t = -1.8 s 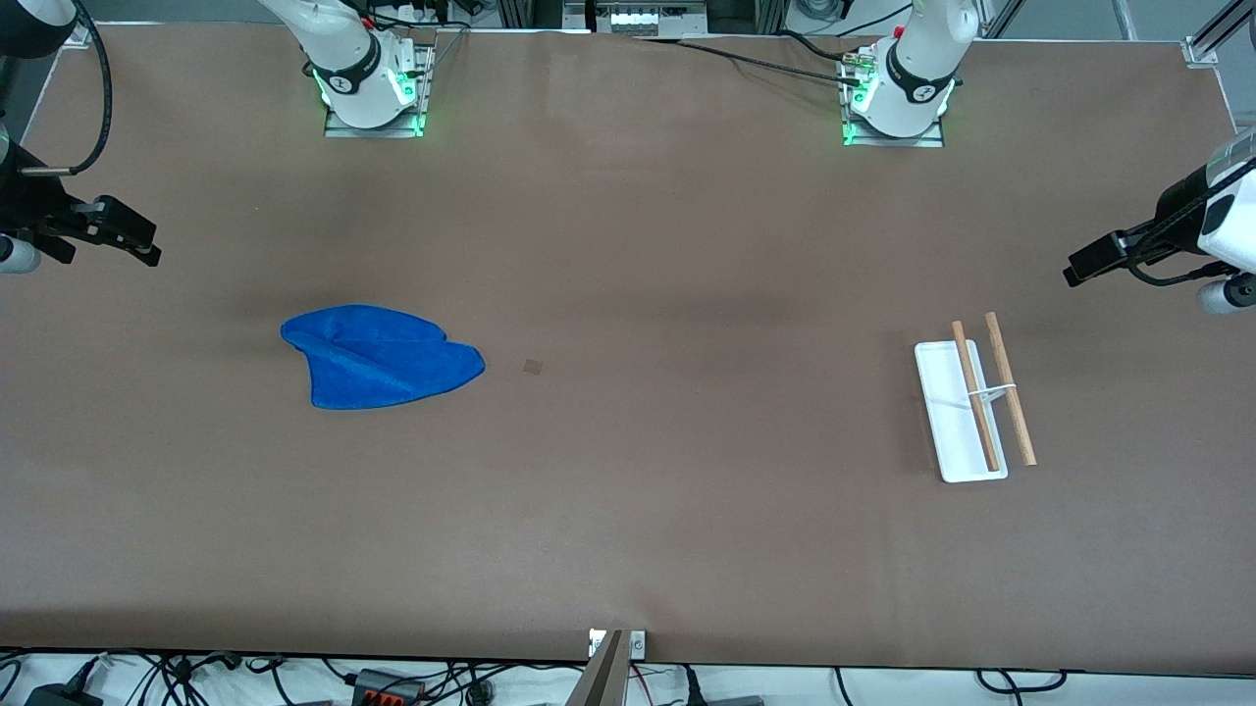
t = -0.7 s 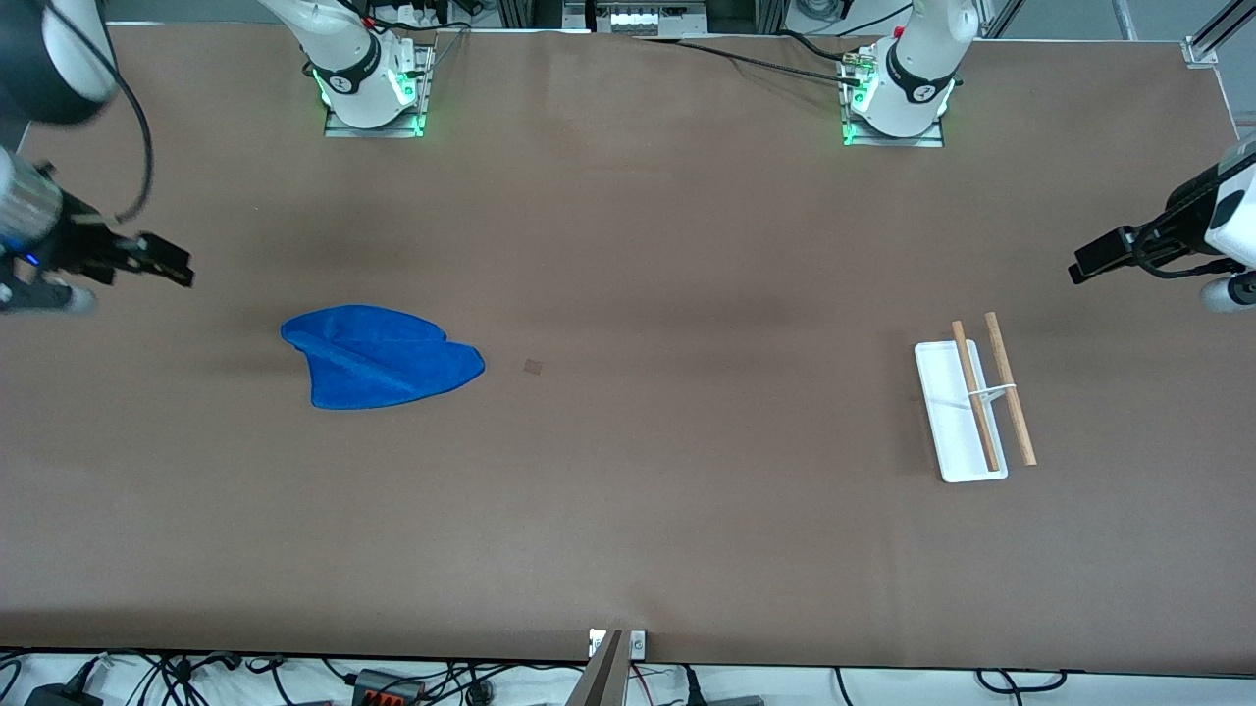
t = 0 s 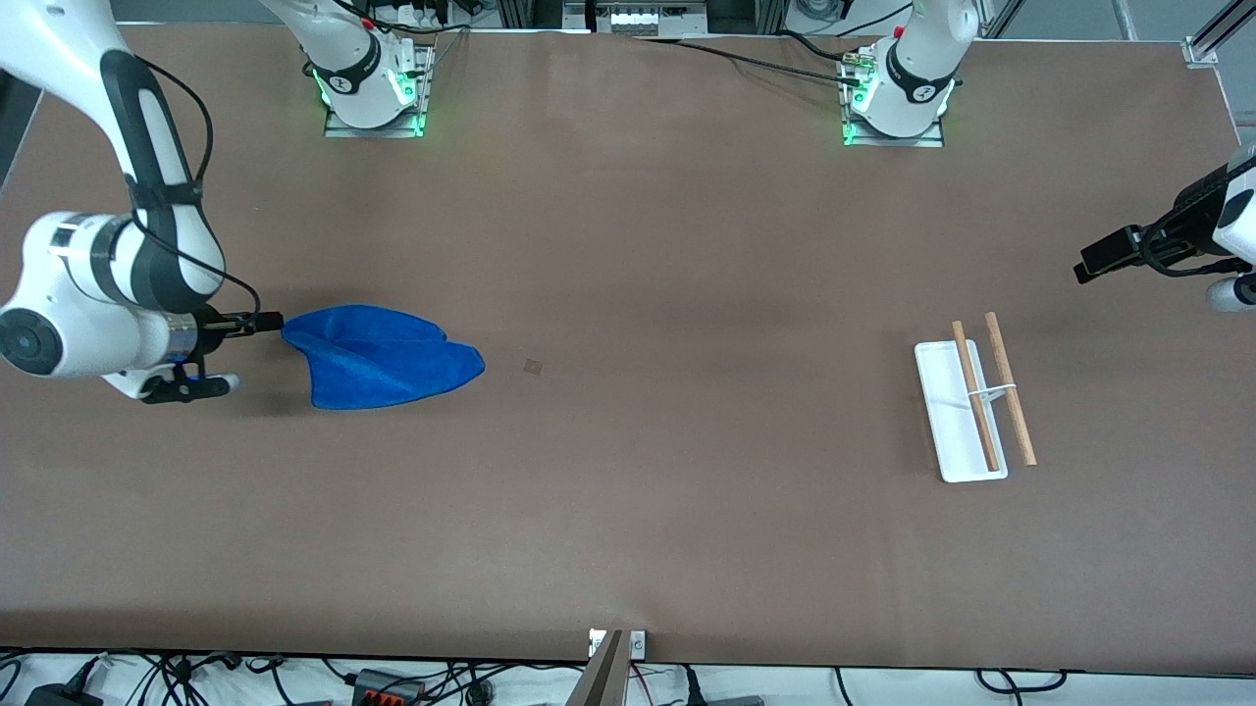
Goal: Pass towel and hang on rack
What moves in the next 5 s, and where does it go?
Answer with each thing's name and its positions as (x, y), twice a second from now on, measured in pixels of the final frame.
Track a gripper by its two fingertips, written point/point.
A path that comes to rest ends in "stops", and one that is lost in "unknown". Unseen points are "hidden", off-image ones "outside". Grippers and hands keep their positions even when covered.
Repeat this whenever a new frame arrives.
blue towel: (377, 357) (377, 357) (377, 357) (377, 357) (377, 357) (377, 356) (388, 360) (485, 356) (635, 327) (706, 294) (734, 296)
robot's left gripper: (1080, 276)/(1151, 263) (1081, 276)/(1152, 263) (1081, 276)/(1152, 263) (1081, 276)/(1152, 263) (1081, 276)/(1152, 263) (1081, 276)/(1152, 263) (1082, 276)/(1152, 263) (1082, 276)/(1153, 263) (1077, 275)/(1148, 262) (1021, 276)/(1080, 277) (972, 278)/(1021, 302)
robot's right gripper: (222, 327)/(275, 321) (257, 337)/(297, 324) (278, 336)/(305, 326) (287, 334)/(311, 325) (293, 331)/(307, 325) (299, 329)/(300, 329) (299, 327)/(300, 326) (451, 304)/(452, 303) (637, 266)/(638, 266) (740, 221)/(741, 220) (759, 225)/(760, 225)

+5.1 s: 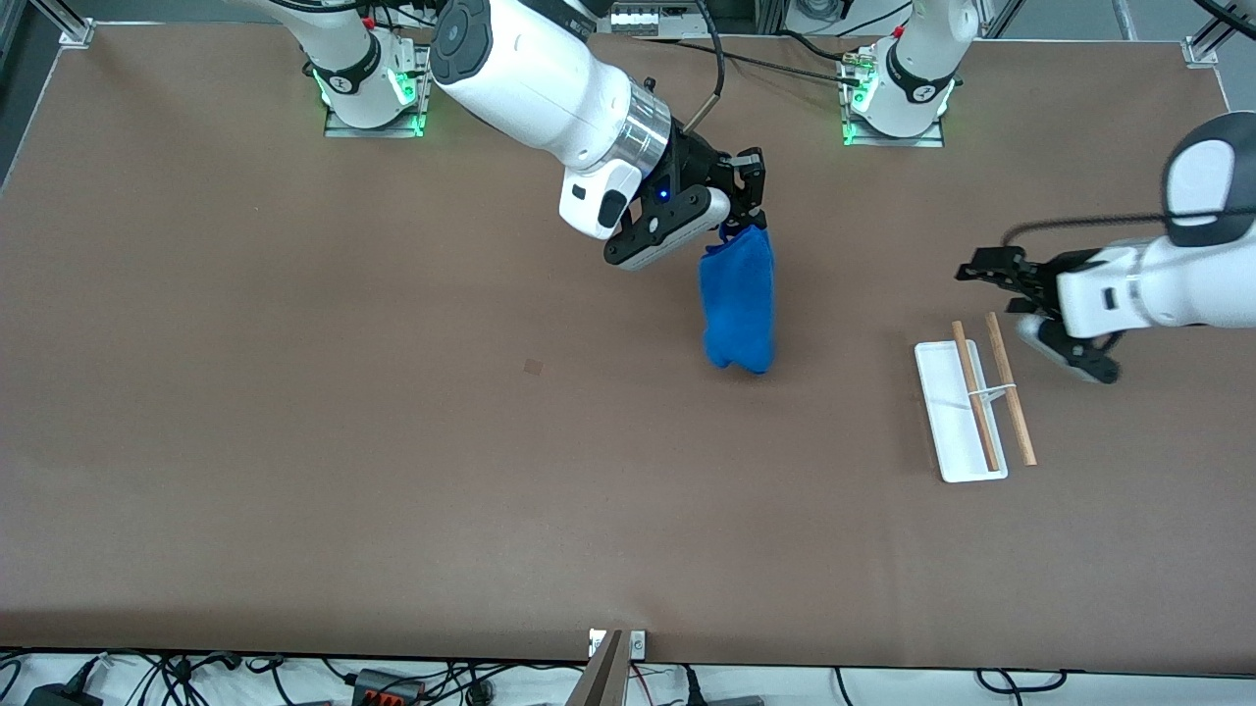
blue towel: (738, 298) (746, 290) (732, 300) (742, 283) (736, 294) (736, 294) (739, 296) (736, 325) (787, 369) (862, 388) (946, 394)
robot's left gripper: (961, 274)/(1007, 305) (880, 285)/(909, 337) (819, 284)/(836, 340) (782, 295)/(795, 350) (748, 303)/(759, 357) (731, 310)/(739, 359) (732, 340)/(733, 346) (759, 356)/(760, 357) (820, 358)/(821, 360) (924, 361)/(924, 362) (1017, 369)/(1017, 370)
robot's right gripper: (759, 225)/(761, 224) (760, 224)/(761, 223) (761, 224)/(762, 223) (762, 222)/(763, 222) (761, 224)/(762, 223) (760, 225)/(761, 224) (760, 225)/(761, 225) (737, 244)/(758, 234) (585, 322)/(653, 302) (380, 378)/(451, 378) (243, 389)/(320, 396)

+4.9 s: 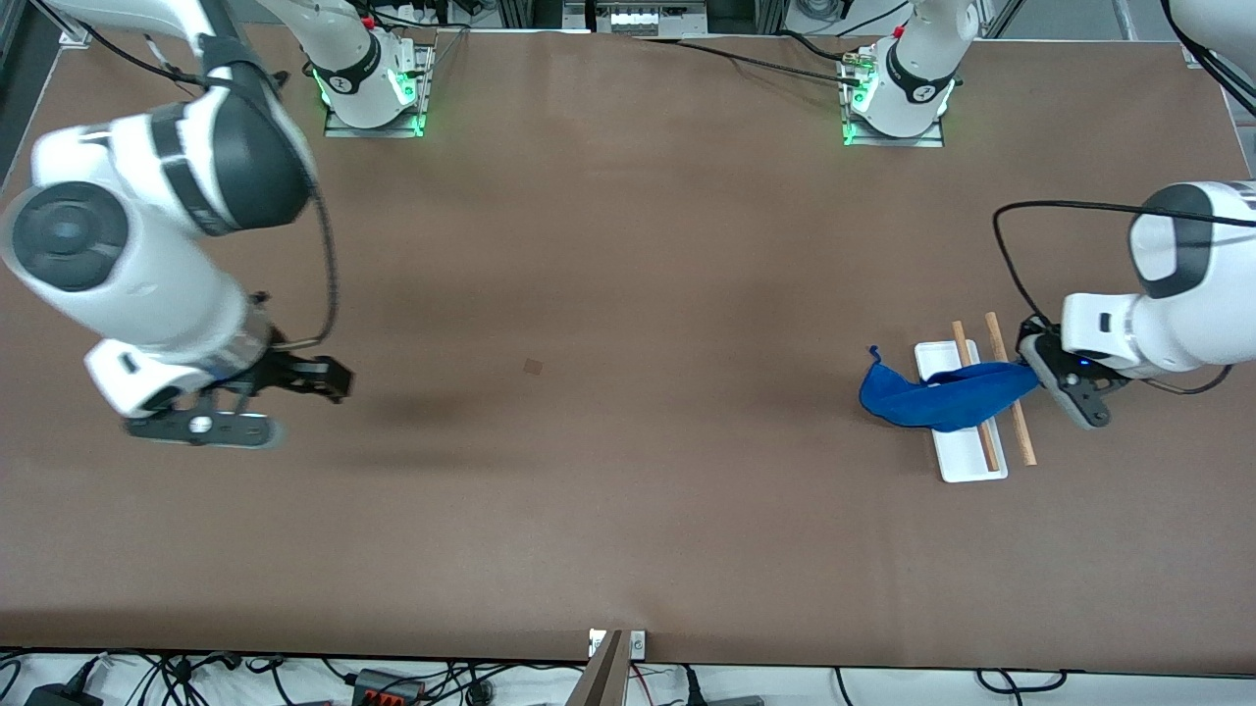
blue towel: (944, 394) (965, 392) (969, 389) stops
robot's left gripper: (1011, 368)/(1012, 369) (1052, 366)/(1052, 367) (1050, 378)/(1051, 380) (1049, 390)/(1050, 392) (1040, 383)/(1052, 401) (1051, 369)/(1080, 416) (1103, 362)/(1140, 409) (1159, 333)/(1214, 382) (1101, 309)/(1158, 351) (1084, 300)/(1151, 335) (1045, 290)/(1124, 308)
robot's right gripper: (258, 389)/(334, 396) (120, 379)/(198, 383) (44, 323)/(128, 328) (56, 299)/(137, 305) (69, 272)/(148, 277) (60, 272)/(141, 277) (59, 273)/(142, 275) (60, 271)/(143, 273) stops

